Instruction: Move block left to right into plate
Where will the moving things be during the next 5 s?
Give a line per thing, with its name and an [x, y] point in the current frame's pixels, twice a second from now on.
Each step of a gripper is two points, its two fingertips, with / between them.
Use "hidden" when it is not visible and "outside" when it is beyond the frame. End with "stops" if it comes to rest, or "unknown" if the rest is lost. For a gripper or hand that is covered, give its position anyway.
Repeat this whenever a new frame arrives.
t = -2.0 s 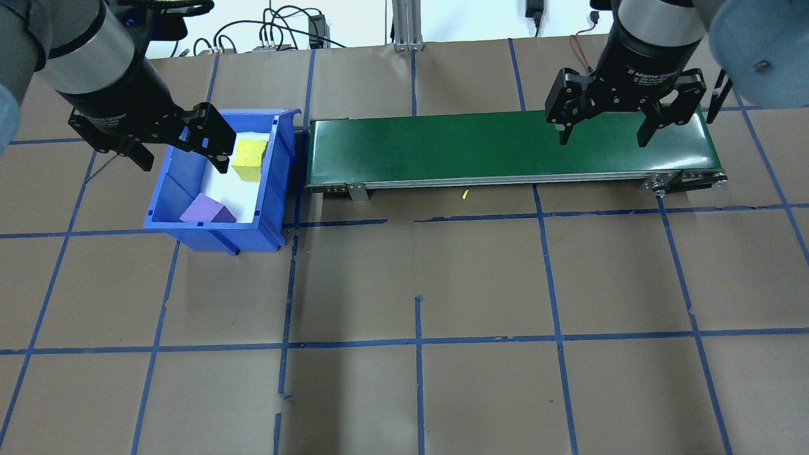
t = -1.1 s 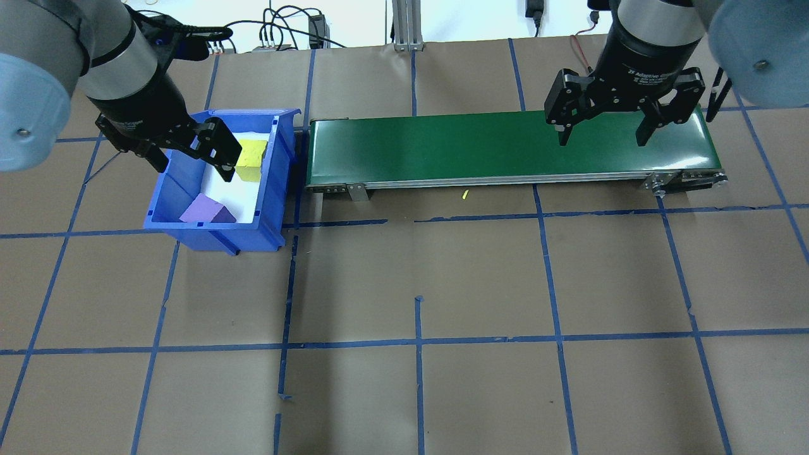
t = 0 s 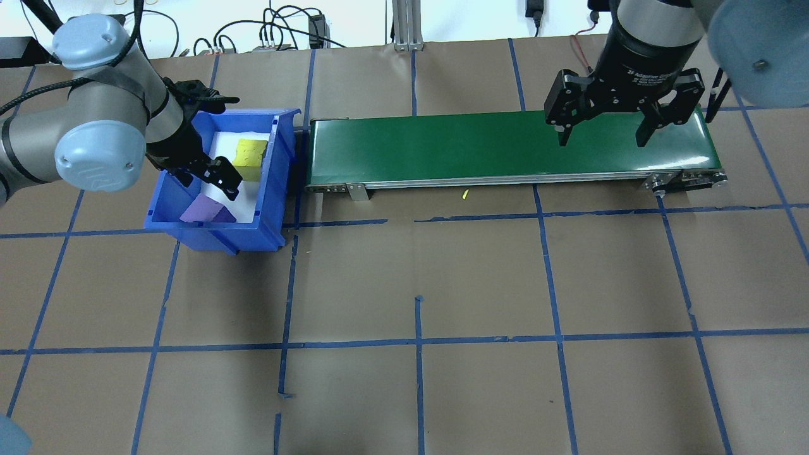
purple block: [207, 214] [207, 214] [207, 214] [207, 214] [207, 214] [207, 202] [208, 177] [227, 153] [278, 139] [322, 130] [334, 131]
left gripper: [186, 185]/[234, 197] [194, 192]/[240, 205] [194, 190]/[239, 204] [197, 192]/[240, 206] [197, 201]/[238, 215] [197, 189]/[229, 201] [193, 160]/[228, 171] [206, 135]/[244, 143] [253, 126]/[292, 125] [297, 119]/[335, 116] [309, 123]/[349, 117]

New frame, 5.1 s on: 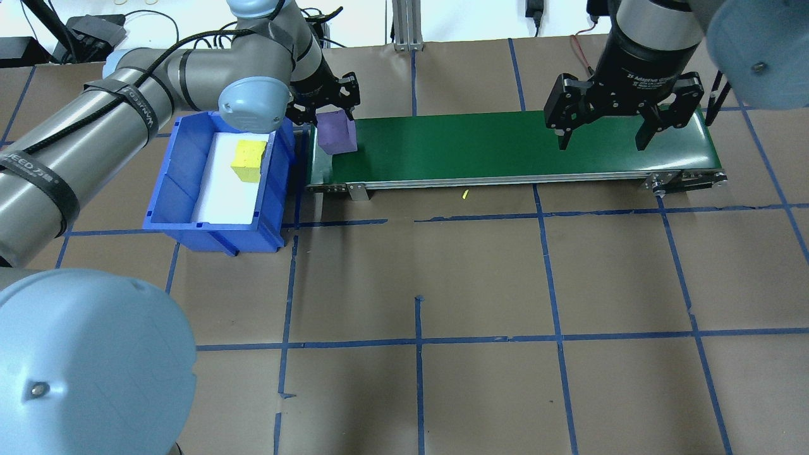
purple block: [336, 131] [356, 134] [371, 134] [390, 132] [405, 131] [420, 131] [438, 130] [450, 130] [474, 129] [490, 129] [509, 128]
yellow block: [249, 159] [249, 159] [249, 159] [249, 159] [249, 159] [249, 159] [249, 160] [249, 160] [241, 150] [229, 140] [277, 128]
left gripper: [311, 124]/[351, 118] [307, 124]/[360, 111] [282, 106]/[337, 94] [228, 110]/[281, 107] [208, 128]/[257, 129] [214, 143]/[261, 145] [221, 155]/[263, 154] [225, 159]/[264, 157] [221, 143]/[252, 147] [207, 133]/[242, 138] [254, 122]/[291, 123]
right gripper: [562, 148]/[640, 148] [562, 148]/[640, 149] [563, 147]/[641, 148] [569, 142]/[648, 144] [574, 142]/[653, 143] stops

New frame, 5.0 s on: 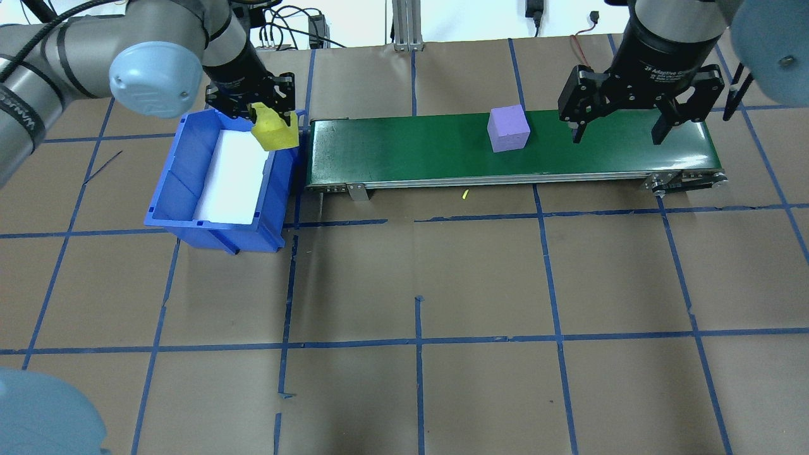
purple block: [508, 128] [525, 126] [540, 126] [556, 126] [575, 125] [592, 125] [614, 124] [715, 129] [799, 135] hidden hidden
yellow block: [274, 128] [319, 135] [334, 141] [346, 141] [367, 140] [384, 139] [399, 138] [415, 138] [433, 137] [450, 136] [466, 136]
left gripper: [252, 121]/[288, 123] [299, 128]/[333, 131] [311, 138]/[349, 136] [305, 133]/[352, 129] [235, 124]/[298, 117] [155, 142]/[231, 139] [150, 159]/[226, 160] [159, 166]/[232, 166] [159, 165]/[233, 165] [154, 164]/[228, 162] [152, 165]/[227, 163]
right gripper: [576, 140]/[656, 143] [572, 143]/[651, 144] [554, 153]/[623, 153] [546, 151]/[606, 151] [559, 123]/[614, 123] [578, 130]/[627, 129] [601, 134]/[641, 133] [710, 139]/[731, 137] [801, 147]/[808, 142] outside outside

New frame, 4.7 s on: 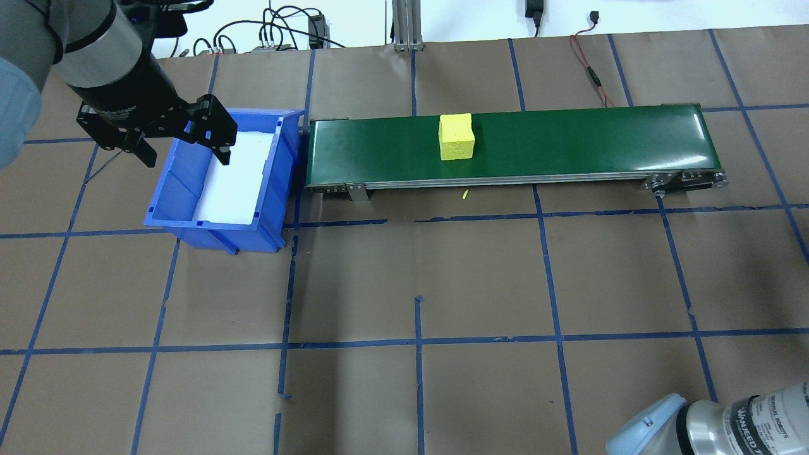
yellow block: [456, 136] [473, 136] [490, 135] [507, 134] [523, 134] [539, 133] [553, 133] [588, 132] [678, 132] [740, 147] hidden
right gripper: outside outside outside [706, 149]/[756, 142] [591, 133]/[640, 131] [533, 126]/[580, 128] [532, 130]/[576, 129] [568, 134]/[612, 128] [664, 133]/[706, 123] [724, 148]/[769, 136] outside

